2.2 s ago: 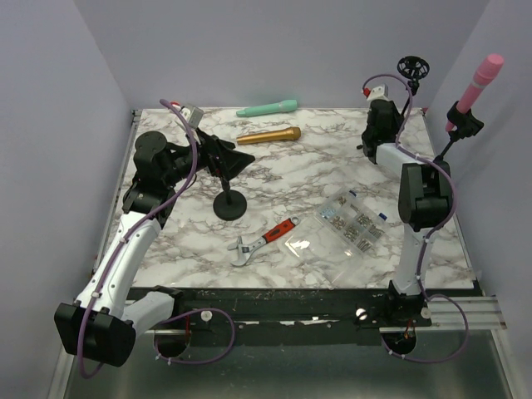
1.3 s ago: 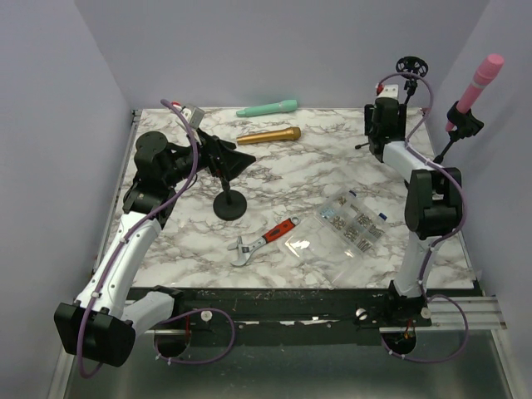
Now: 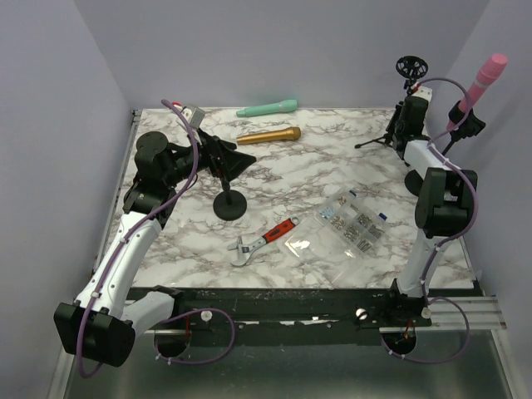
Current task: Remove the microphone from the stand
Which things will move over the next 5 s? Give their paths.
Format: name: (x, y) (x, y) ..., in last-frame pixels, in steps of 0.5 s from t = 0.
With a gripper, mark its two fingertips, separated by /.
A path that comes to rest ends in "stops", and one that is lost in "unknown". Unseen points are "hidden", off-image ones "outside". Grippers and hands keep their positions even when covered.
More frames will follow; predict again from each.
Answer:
robot's right gripper: (395, 123)/(401, 124) (396, 125)/(402, 124) (389, 129)/(404, 126) (386, 114)/(409, 119) (394, 121)/(407, 127) (398, 123)/(399, 124) (400, 123)/(402, 122) (389, 128)/(406, 124) (386, 104)/(411, 107) (405, 38)/(435, 44) (381, 86)/(405, 89)

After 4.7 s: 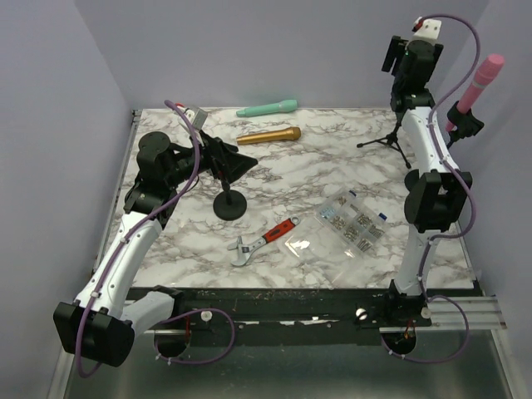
pink microphone: (476, 90) (476, 90) (476, 90) (476, 90) (476, 90) (476, 90) (474, 89) (471, 87) (450, 82) (402, 77) (370, 76)
black round-base microphone stand: (441, 155) (441, 155) (441, 155) (441, 155) (441, 155) (441, 155) (440, 155) (439, 154) (421, 148) (382, 142) (355, 140)
robot's left gripper: (239, 148)/(257, 160) (239, 148)/(257, 160) (239, 148)/(257, 160) (244, 150)/(261, 163) (249, 151)/(265, 165) (266, 160)/(282, 178) (254, 161)/(272, 181) (250, 165)/(269, 185) (255, 164)/(273, 182) (259, 162)/(276, 178) (278, 146)/(295, 161)
robot's right gripper: (393, 54)/(420, 59) (380, 87)/(404, 91) (394, 63)/(426, 72) (438, 100)/(472, 119) (446, 131)/(475, 150) (449, 103)/(479, 122) (456, 89)/(482, 105) (466, 86)/(474, 90) (442, 81)/(453, 85) (400, 77)/(410, 79) (354, 76)/(366, 77)

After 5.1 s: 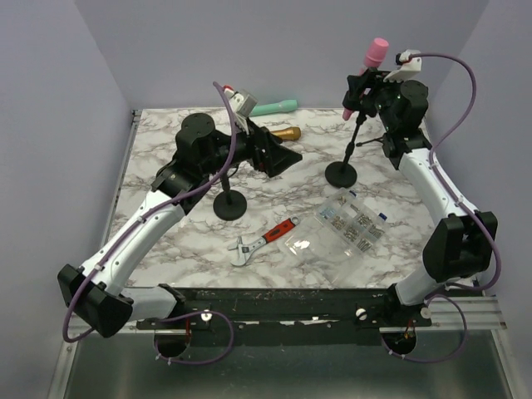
pink microphone: (365, 76) (357, 87) stops
black round-base microphone stand: (350, 140) (347, 148) stops
robot's left gripper: (282, 140)/(301, 155) (309, 92)/(336, 105) (335, 77)/(362, 92) (345, 76)/(370, 91) (350, 76)/(369, 87) (359, 83)/(367, 87) (361, 85)/(369, 90) (360, 85)/(367, 91) stops
robot's right gripper: (349, 76)/(372, 77) (359, 86)/(389, 87) (387, 121)/(416, 131) (376, 125)/(396, 123) (365, 127)/(375, 113) (357, 124)/(366, 109) (357, 120)/(365, 108) (357, 118)/(363, 109) (354, 125)/(365, 111) (358, 118)/(364, 110) (357, 119)/(365, 109)

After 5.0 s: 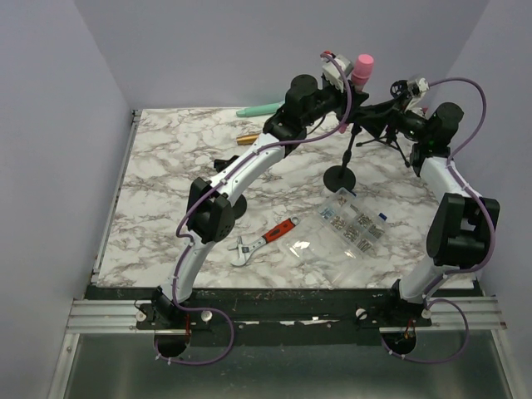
pink microphone: (356, 91) (354, 91) (352, 91) (335, 61) (283, 84) (260, 104) (246, 117) (237, 138) (238, 144) stops
robot's left gripper: (357, 86)/(364, 92) (356, 86)/(364, 92) (354, 87)/(362, 93) (337, 56)/(347, 62) (286, 78)/(296, 83) (265, 99)/(275, 105) (254, 111)/(264, 117) (244, 134)/(254, 141) (245, 137)/(254, 145) stops
robot's right gripper: (357, 119)/(365, 109) (360, 121)/(366, 114) (362, 119)/(364, 117) (363, 118)/(367, 114) (364, 120)/(370, 115) (359, 129)/(370, 120) (362, 126)/(383, 120) (369, 101)/(383, 115) (354, 107)/(368, 122) (357, 110)/(371, 123) (354, 119)/(367, 130)

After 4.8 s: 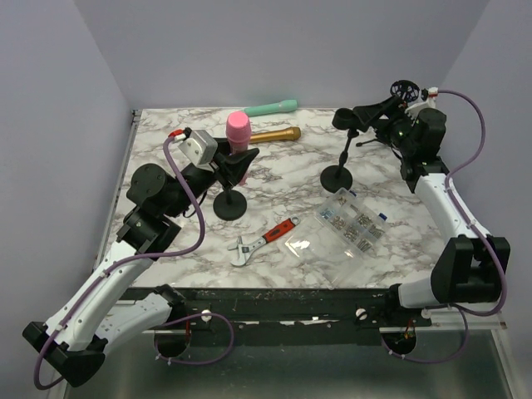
pink microphone: (240, 145) (242, 145) (244, 145) (249, 146) (271, 140) (287, 136) (272, 150) (268, 157) stops
robot's left gripper: (248, 139)/(257, 147) (249, 139)/(258, 148) (250, 139)/(260, 148) (255, 140)/(264, 149) (272, 141)/(279, 150) (293, 124)/(297, 134) (282, 140)/(284, 149) (277, 157)/(278, 166) (272, 159)/(273, 167) (271, 151)/(273, 165) (269, 147)/(273, 171)
robot's right gripper: (357, 111)/(371, 122) (351, 129)/(365, 140) (352, 128)/(370, 140) (357, 115)/(378, 124) (349, 132)/(373, 135) (389, 141)/(418, 144) (403, 157)/(437, 159) (402, 162)/(435, 164) stops

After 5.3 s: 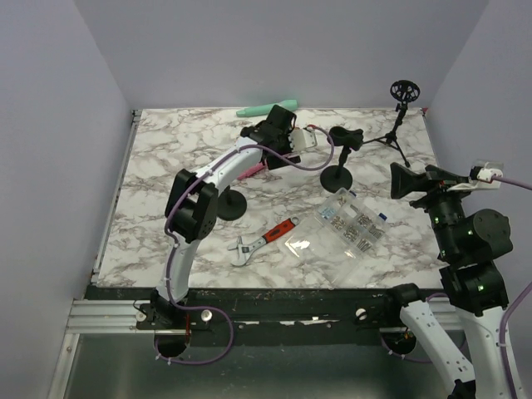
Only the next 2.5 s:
robot's left gripper: (269, 135)/(276, 161) (277, 108)/(291, 138) (227, 125)/(259, 150) (182, 190)/(212, 206) (198, 203)/(225, 215) (199, 201)/(225, 214)
robot's right gripper: (395, 162)/(428, 164) (389, 162)/(420, 165) (377, 170)/(405, 173) (371, 190)/(394, 194) (368, 207)/(386, 210) (371, 205)/(388, 208)

